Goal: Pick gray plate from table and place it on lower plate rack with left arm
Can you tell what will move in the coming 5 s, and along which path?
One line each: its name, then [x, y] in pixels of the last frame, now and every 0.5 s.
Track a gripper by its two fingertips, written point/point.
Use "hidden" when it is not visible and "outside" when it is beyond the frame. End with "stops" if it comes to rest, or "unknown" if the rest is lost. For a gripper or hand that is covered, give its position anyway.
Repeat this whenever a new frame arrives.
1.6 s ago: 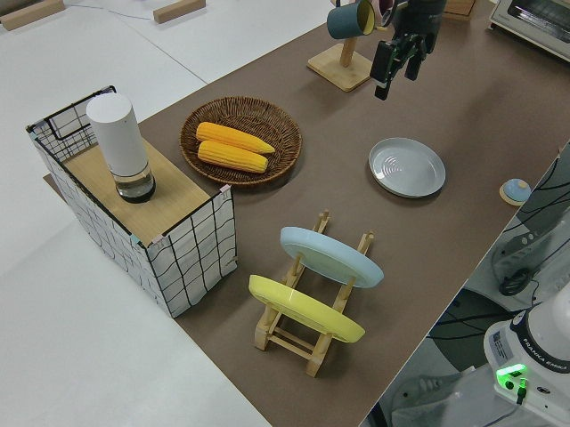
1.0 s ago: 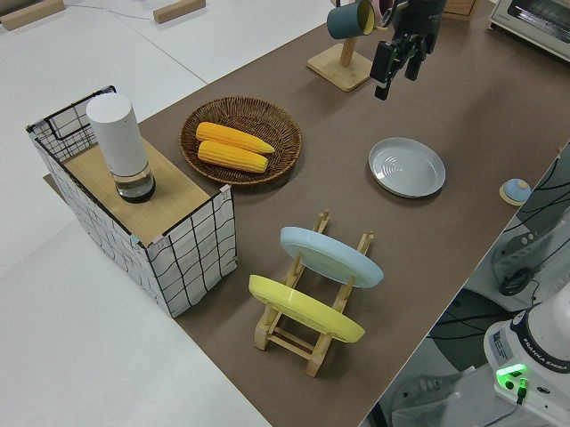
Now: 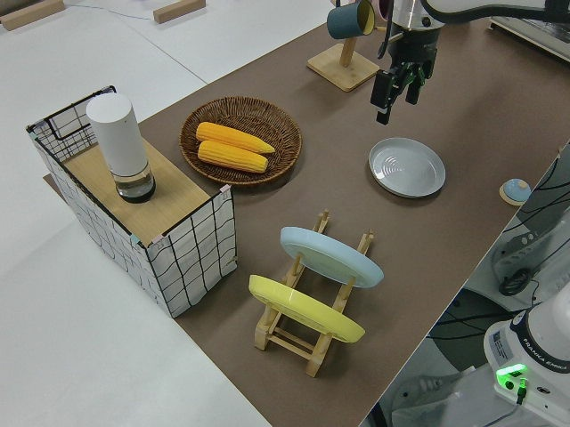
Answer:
gray plate: [407, 167] [407, 167] [407, 167] [407, 167] [407, 167] [407, 167] [407, 167] [408, 166] [410, 163] [412, 160] [414, 157]
robot's left gripper: [408, 105]/[382, 123] [403, 128]/[378, 148] [401, 152]/[378, 173] [403, 172]/[380, 193] [403, 171]/[382, 191] [400, 175]/[379, 194] [392, 183]/[385, 189] [388, 185]/[386, 187] [387, 185]/[386, 186] [388, 181]/[387, 182] [396, 170]/[396, 170]

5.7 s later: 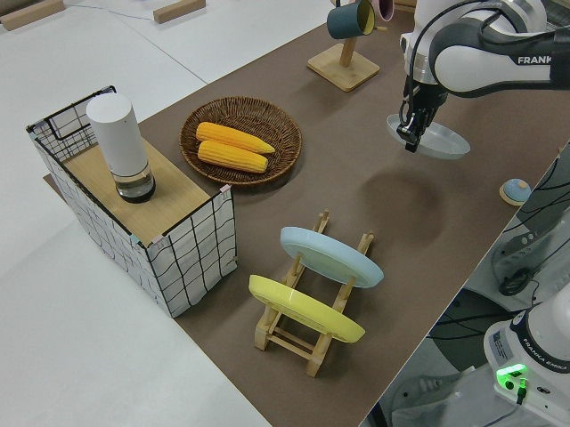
gray plate: [428, 137] [418, 149] [408, 160] [398, 171] [386, 177] [374, 184] [367, 190] [361, 197] [354, 204] [352, 209] [349, 213]
robot's left gripper: [410, 148]/[410, 148] [402, 146]/[401, 146] [397, 162]/[397, 163] [393, 168]/[393, 168] [382, 168]/[382, 168] [372, 175]/[372, 175] [366, 183]/[366, 183] [361, 189]/[361, 189] [361, 196]/[361, 196] [359, 204]/[359, 204] [356, 209]/[356, 209]

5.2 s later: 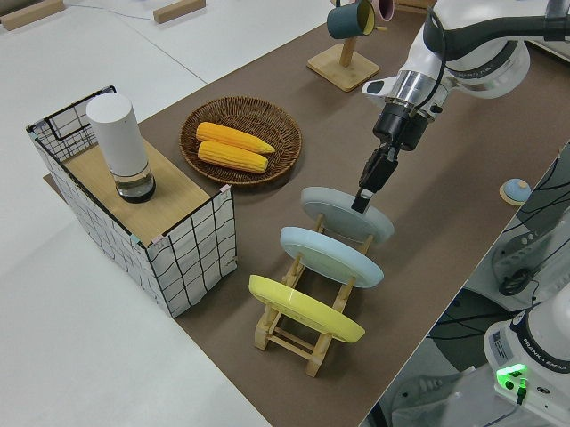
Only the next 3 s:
robot's left gripper: [355, 210]/[355, 210] [354, 210]/[355, 210] [354, 207]/[360, 208] [355, 203]/[362, 204] [365, 171]/[369, 178] [397, 110]/[387, 125] [424, 89]/[399, 107]

